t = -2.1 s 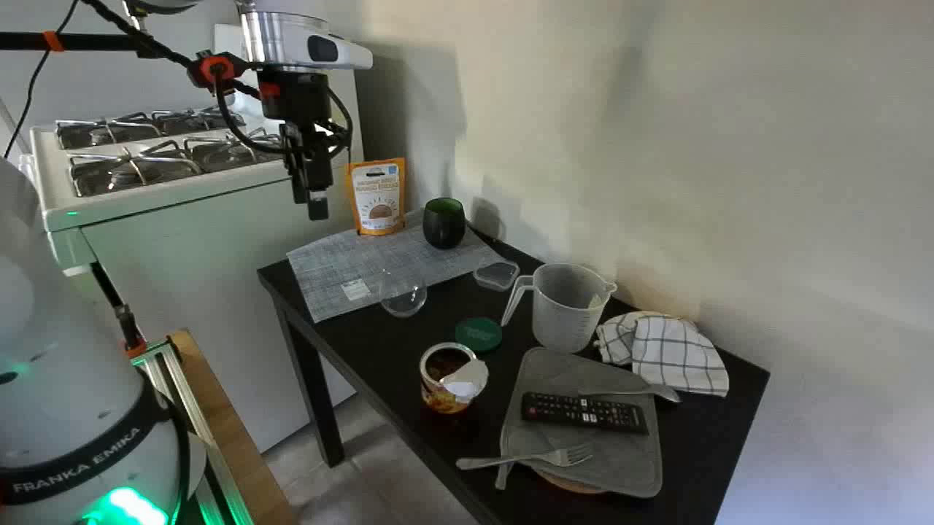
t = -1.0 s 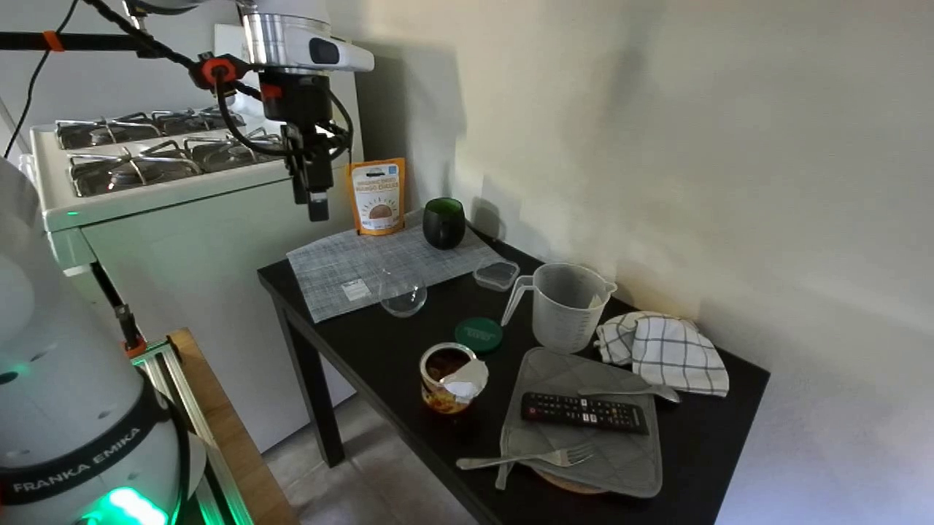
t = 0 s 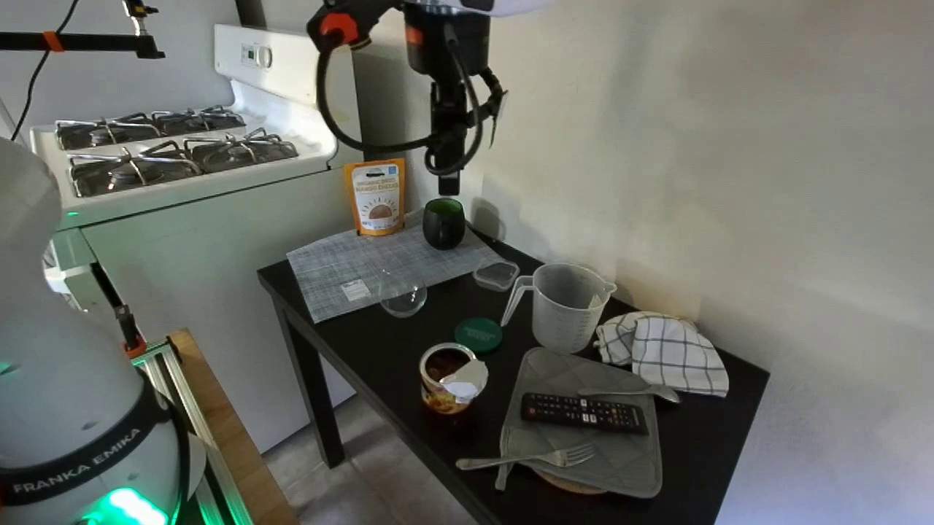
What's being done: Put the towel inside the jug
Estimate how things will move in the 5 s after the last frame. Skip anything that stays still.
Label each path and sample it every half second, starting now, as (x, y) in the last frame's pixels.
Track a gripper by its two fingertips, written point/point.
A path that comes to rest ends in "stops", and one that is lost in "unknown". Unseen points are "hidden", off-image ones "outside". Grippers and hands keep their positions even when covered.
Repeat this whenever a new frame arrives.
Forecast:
white checkered towel: (664, 351) (664, 351) (664, 351) (664, 351) (664, 351) (664, 351) (664, 351) (664, 352) (664, 352) (669, 353) (691, 351)
gripper: (451, 194)/(449, 155) (540, 212)/(525, 175) (554, 210)/(536, 174) (631, 249)/(606, 213) (676, 296)/(643, 264) (670, 298)/(639, 265) (674, 327)/(648, 290) (663, 335)/(639, 300) (645, 333)/(633, 316) (646, 333)/(643, 329) (674, 329)/(671, 325)

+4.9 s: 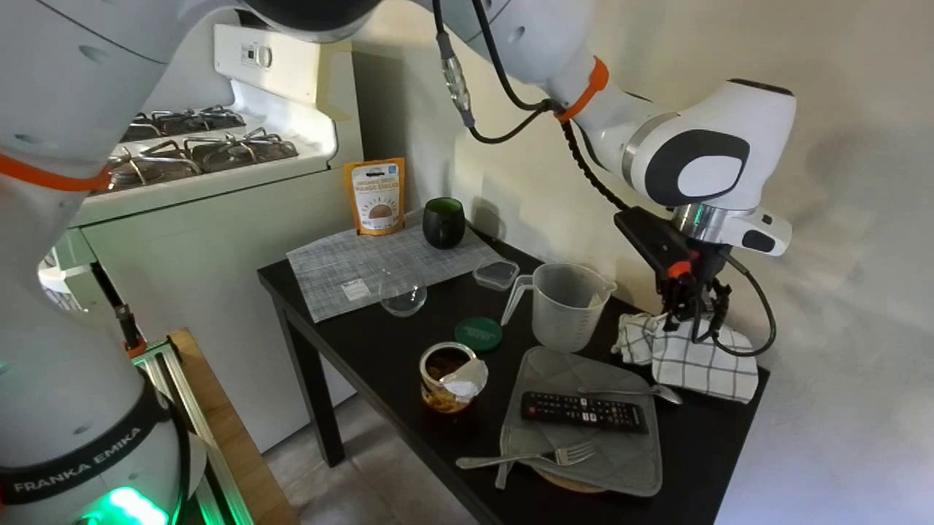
white checkered towel: (689, 356) (708, 322) (683, 279) (632, 247) (593, 270) (580, 288) (589, 293) stops
gripper: (670, 331)/(667, 327) (681, 299)/(676, 295) (643, 258)/(639, 255) (600, 229)/(595, 227) (572, 252)/(567, 250) (566, 276)/(561, 273) (580, 289)/(574, 287) (575, 306)/(569, 304) (577, 320)/(569, 317) (596, 318)/(560, 306) (592, 307)/(561, 298)

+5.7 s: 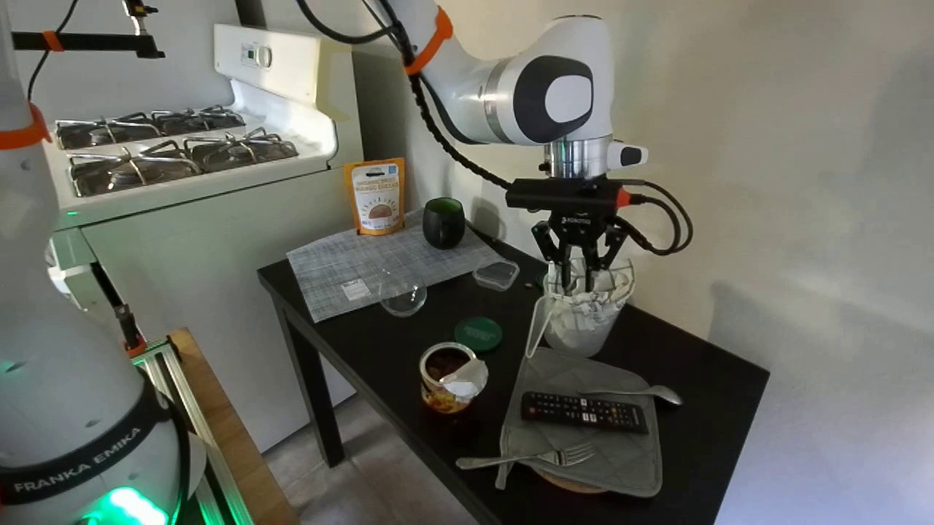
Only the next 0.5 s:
gripper: (589, 290)/(569, 286) (596, 267)/(541, 273)

